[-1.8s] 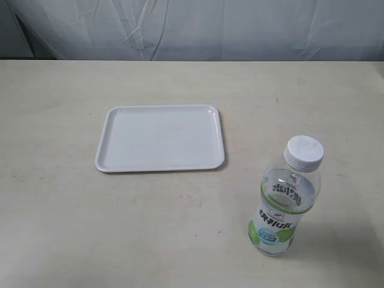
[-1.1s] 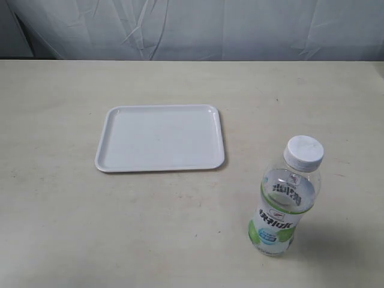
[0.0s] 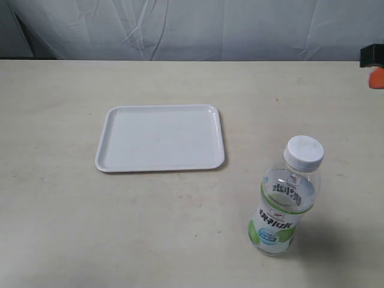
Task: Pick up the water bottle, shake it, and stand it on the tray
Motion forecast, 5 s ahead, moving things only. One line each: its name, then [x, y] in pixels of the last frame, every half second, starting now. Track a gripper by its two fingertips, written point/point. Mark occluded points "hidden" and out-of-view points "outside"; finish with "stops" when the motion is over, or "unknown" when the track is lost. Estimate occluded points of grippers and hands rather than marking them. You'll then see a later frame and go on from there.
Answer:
clear water bottle with white cap: [285, 199] [285, 199] [285, 199] [285, 199] [285, 199] [285, 199] [283, 197] [281, 194] [278, 191] [263, 39] [225, 35]
robot's right gripper: [378, 80]/[378, 80] [383, 104]/outside [310, 223]/[359, 172] [291, 204]/[337, 162] [276, 201]/[316, 166] [263, 201]/[303, 168] [246, 208]/[287, 167] [249, 207]/[290, 165] [257, 196]/[286, 168] [245, 36]/[288, 19] [177, 86]/[207, 74]

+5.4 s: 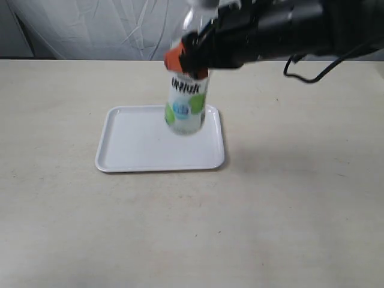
clear water bottle with white cap: [191, 68] [193, 1] [190, 18] [187, 35] [183, 49] [176, 53] [139, 94] [181, 51] [178, 66] [175, 83] [172, 96]
robot's right gripper: [168, 61]/[199, 45] outside [132, 84]/[163, 67] [162, 34]/[201, 22] [147, 24]/[189, 12] [151, 41]/[190, 20] [105, 108]/[138, 72] [151, 20]/[192, 4] [152, 59]/[187, 48] [149, 88]/[181, 73] [151, 98]/[181, 82]

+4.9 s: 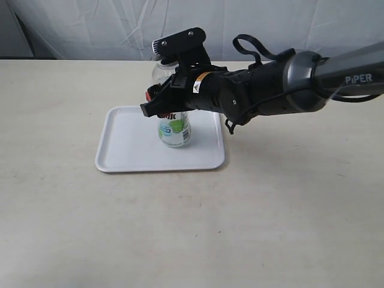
robot's right gripper: [151, 98]/[181, 81] [150, 101]/[183, 82] [143, 55]/[181, 36] [198, 7]/[200, 6] [274, 42]/[274, 42] [286, 107]/[286, 107] [380, 84]/[380, 84] outside outside outside outside

